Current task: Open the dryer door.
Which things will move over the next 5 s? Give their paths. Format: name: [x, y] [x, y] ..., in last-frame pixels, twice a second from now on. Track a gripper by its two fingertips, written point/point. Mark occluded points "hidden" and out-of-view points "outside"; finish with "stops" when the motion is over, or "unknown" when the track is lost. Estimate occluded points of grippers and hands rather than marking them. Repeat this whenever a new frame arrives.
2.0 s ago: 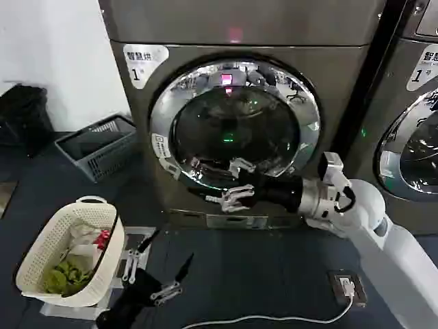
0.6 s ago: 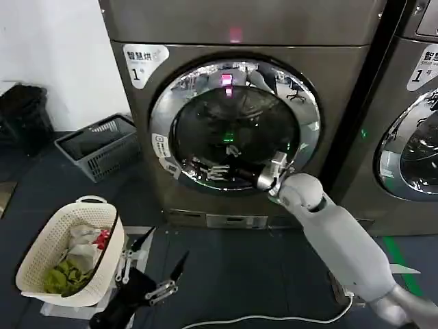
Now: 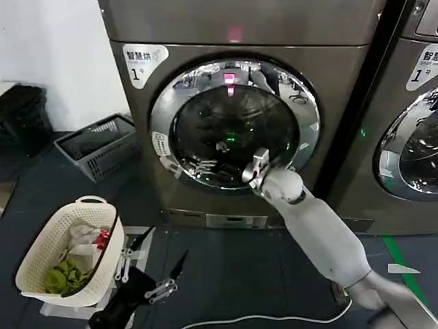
round chrome-rimmed dryer door: [235, 126] [235, 126] [235, 126] [234, 127] [233, 129] [231, 131] [231, 135] [231, 141] [232, 150] [236, 158] [242, 163]
left gripper: [154, 225]/[188, 249] [153, 225]/[188, 249] [153, 225]/[188, 248] [152, 225]/[187, 248] [152, 225]/[186, 248] [151, 225]/[186, 248] [124, 214]/[159, 237] [90, 202]/[125, 224] [87, 181]/[123, 200] [118, 173]/[152, 193] [151, 169]/[177, 197]
right gripper: [182, 163]/[198, 144] [169, 160]/[186, 142] [161, 155]/[178, 140] [157, 156]/[173, 141] [153, 167]/[168, 145] [149, 177]/[164, 149] [149, 186]/[163, 155] [149, 195]/[164, 162] [160, 220]/[170, 182] [182, 239]/[183, 195] [205, 235]/[207, 190]

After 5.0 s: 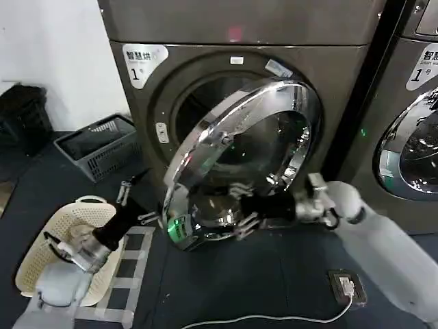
round chrome-rimmed dryer door: [242, 163] [246, 168] [257, 178] [269, 186] [334, 202] [385, 206] [400, 196] [404, 185] stops
left gripper: [151, 169]/[177, 197] [172, 171]/[193, 204] [198, 173]/[219, 208] [228, 175]/[248, 210] [277, 172]/[297, 206] [318, 170]/[337, 205] [343, 171]/[357, 205] [350, 172]/[364, 206] [338, 180]/[354, 214] [283, 185]/[304, 217] [192, 177]/[220, 202]
right gripper: [205, 235]/[207, 190] [276, 206]/[294, 171] outside outside outside outside outside outside outside outside outside

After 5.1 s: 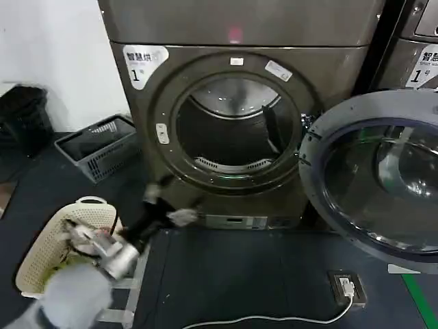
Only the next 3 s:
left gripper: [174, 175]/[203, 199] [118, 198]/[139, 212] [74, 223]/[87, 225] [71, 246]/[87, 233] [68, 253]/[85, 236] stops

